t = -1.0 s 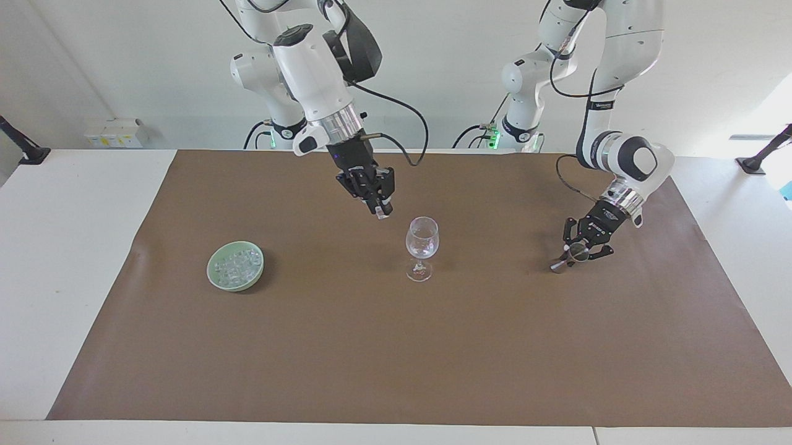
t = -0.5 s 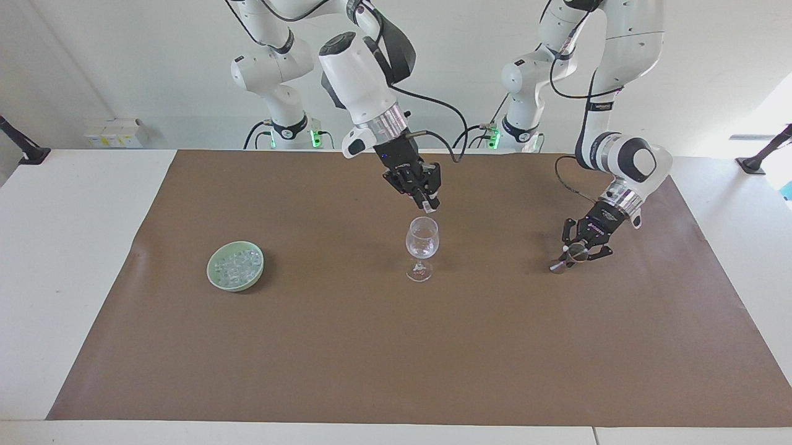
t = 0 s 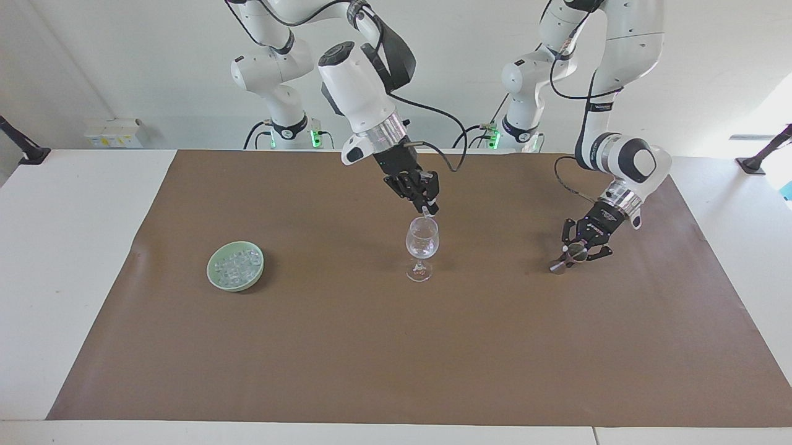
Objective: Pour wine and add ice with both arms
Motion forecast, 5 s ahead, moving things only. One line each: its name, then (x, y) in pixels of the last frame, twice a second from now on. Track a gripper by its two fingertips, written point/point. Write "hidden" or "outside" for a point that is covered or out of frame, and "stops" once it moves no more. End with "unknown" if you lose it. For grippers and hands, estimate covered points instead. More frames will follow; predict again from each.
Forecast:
clear ice cube: (427, 213) (424, 218) (423, 227) (425, 227) (426, 227) (426, 227) (423, 238) (422, 245) stops
robot's left gripper: (569, 268)/(563, 263) (569, 268)/(562, 263) (568, 270)/(560, 263) (580, 274)/(555, 254) (594, 270)/(566, 247) (608, 261)/(582, 237) (627, 249)/(603, 225) (643, 241)/(624, 217) (631, 224)/(629, 205) (617, 210)/(632, 196) (621, 200)/(643, 189)
robot's right gripper: (423, 211)/(434, 212) (422, 217)/(432, 219) (421, 226)/(431, 229) (423, 225)/(433, 228) (423, 225)/(433, 227) (423, 225)/(434, 227) (423, 224)/(435, 227) (427, 220)/(441, 222) (362, 194)/(378, 197) (262, 152)/(298, 159) (193, 122)/(237, 129)

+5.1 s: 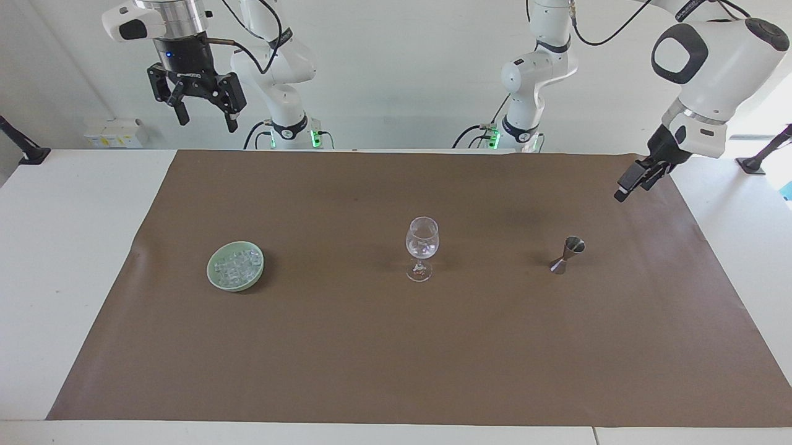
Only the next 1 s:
robot's left gripper: (621, 199)/(644, 188) (603, 190)/(637, 183) (602, 180)/(638, 175)
robot's right gripper: (187, 122)/(233, 129) (170, 132)/(217, 138) (180, 133)/(226, 139)

